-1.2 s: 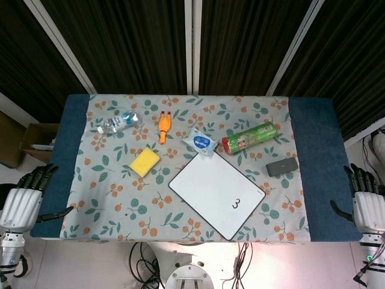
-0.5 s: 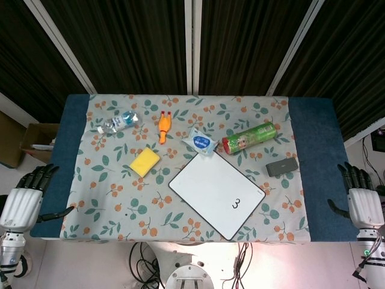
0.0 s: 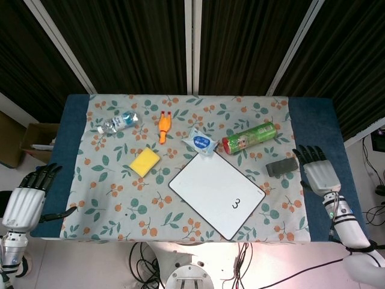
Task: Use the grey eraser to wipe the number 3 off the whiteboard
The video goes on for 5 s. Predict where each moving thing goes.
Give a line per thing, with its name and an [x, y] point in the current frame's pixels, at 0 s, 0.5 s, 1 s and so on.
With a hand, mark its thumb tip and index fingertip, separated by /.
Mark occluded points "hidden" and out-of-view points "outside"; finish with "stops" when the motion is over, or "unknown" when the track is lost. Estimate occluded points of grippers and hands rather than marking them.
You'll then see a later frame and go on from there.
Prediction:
grey eraser: [282, 167] [282, 167] [282, 167] [282, 167] [278, 166] [274, 165] [243, 202] [242, 210] [239, 205] [229, 197] [236, 203]
left robot hand: [77, 207]/[62, 167] [76, 207]/[61, 166] [75, 207]/[61, 166] [74, 206]/[60, 166] [72, 206]/[57, 166] [70, 206]/[55, 166] [68, 207]/[52, 167] [72, 208]/[57, 168] [72, 208]/[58, 168] [70, 208]/[55, 169] [70, 208]/[55, 168]
right robot hand: [301, 181]/[293, 149] [285, 178]/[276, 149] [280, 176]/[272, 154] [278, 175]/[272, 158] [274, 174]/[268, 158] [270, 174]/[264, 158] [242, 211]/[231, 197] [242, 219]/[230, 206] [239, 214]/[227, 201] [228, 206]/[217, 193] [235, 212]/[224, 199]

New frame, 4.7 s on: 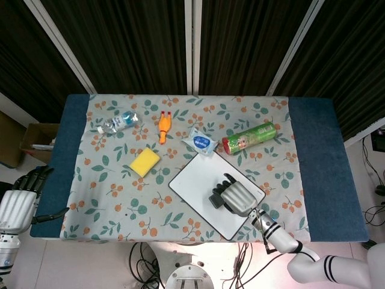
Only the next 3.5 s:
grey eraser: [225, 194] [243, 208] [238, 199] [237, 195] [249, 198] [282, 166] [274, 166] [274, 166]
right robot hand: [224, 204]/[213, 191] [242, 218]/[231, 204] [236, 208]/[225, 194] [234, 204]/[224, 190] [246, 208]/[237, 193] [277, 174]/[272, 158] [270, 174]/[265, 158] [284, 179]/[280, 146]

